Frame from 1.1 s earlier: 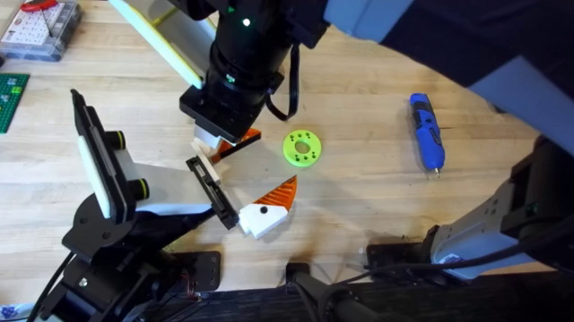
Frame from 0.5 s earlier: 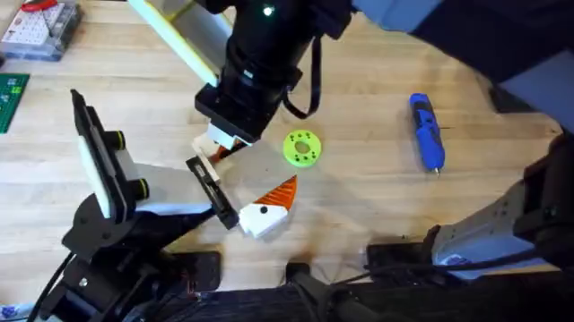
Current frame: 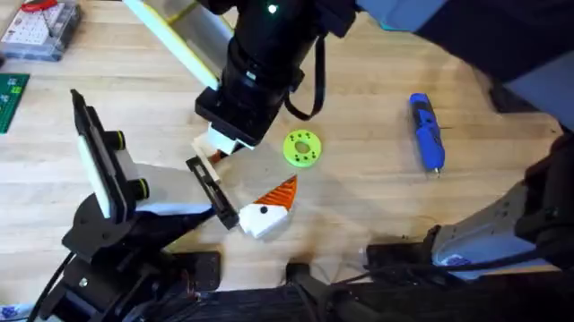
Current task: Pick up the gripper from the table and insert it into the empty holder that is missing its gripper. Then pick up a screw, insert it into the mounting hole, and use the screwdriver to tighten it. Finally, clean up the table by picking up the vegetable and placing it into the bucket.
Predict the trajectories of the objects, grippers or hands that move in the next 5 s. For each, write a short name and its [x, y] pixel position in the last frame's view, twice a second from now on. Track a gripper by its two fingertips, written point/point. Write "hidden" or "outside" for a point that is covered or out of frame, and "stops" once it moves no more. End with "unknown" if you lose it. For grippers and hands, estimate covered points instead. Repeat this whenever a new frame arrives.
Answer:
robot's right gripper: [229, 140]/[229, 140] [226, 139]/[226, 139] [226, 140]/[226, 140] [226, 140]/[226, 140] [228, 139]/[228, 139] [222, 134]/[222, 134] [218, 131]/[218, 131] [219, 132]/[219, 132] [220, 135]/[220, 135] [207, 154]/[237, 110] [193, 141]/[229, 99]

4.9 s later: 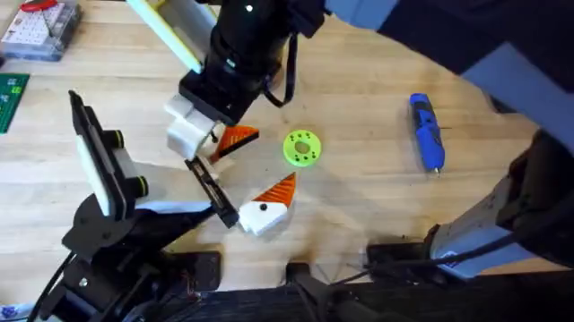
robot's right gripper: [193, 141]/[228, 99] [206, 130]/[217, 117] [205, 130]/[216, 118] [203, 132]/[213, 121] [205, 135]/[211, 128] [208, 131]/[208, 131] [204, 103]/[204, 103] [219, 92]/[219, 92] [203, 110]/[203, 110] [212, 114]/[212, 114] [213, 119]/[213, 119]

